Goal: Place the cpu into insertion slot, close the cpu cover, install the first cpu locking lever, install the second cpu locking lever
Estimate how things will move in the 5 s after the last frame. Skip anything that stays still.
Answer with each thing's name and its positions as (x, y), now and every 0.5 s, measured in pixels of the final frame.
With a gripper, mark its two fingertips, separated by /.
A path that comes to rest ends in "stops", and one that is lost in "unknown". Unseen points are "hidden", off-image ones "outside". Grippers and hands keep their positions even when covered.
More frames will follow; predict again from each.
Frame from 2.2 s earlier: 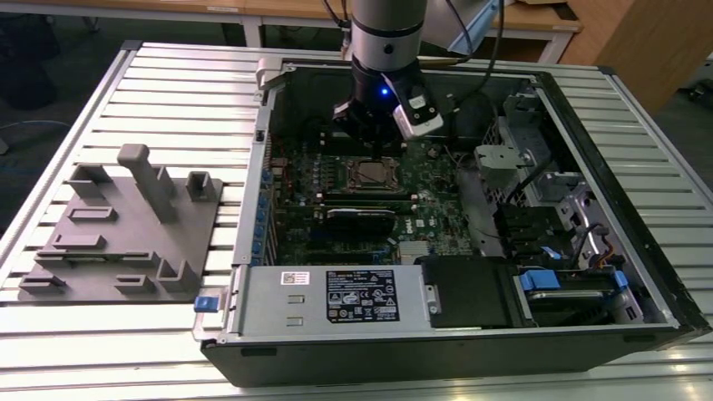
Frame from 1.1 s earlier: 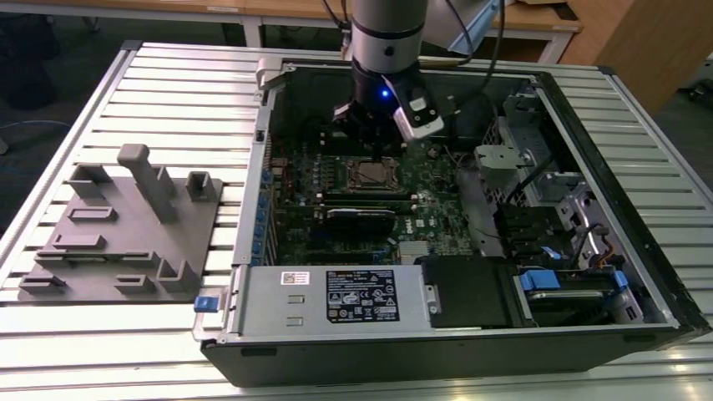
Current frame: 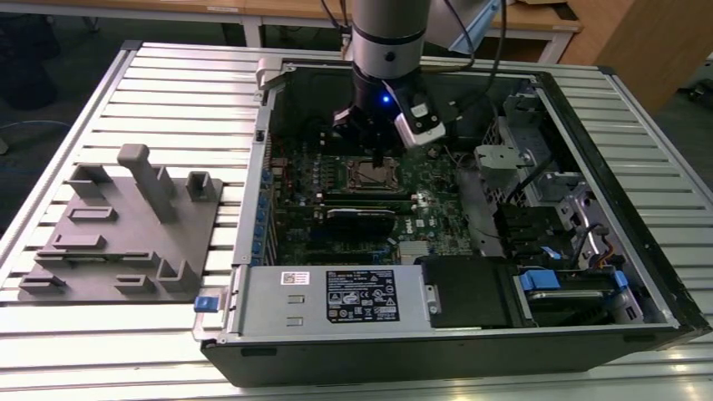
gripper: (377, 165)/(377, 165) (377, 167)/(377, 167) (377, 168)/(377, 168) (376, 169)/(376, 169) (376, 169)/(375, 169) (376, 171)/(375, 171) (373, 171)/(373, 171) (373, 174)/(373, 174) (370, 174)/(370, 174) stops

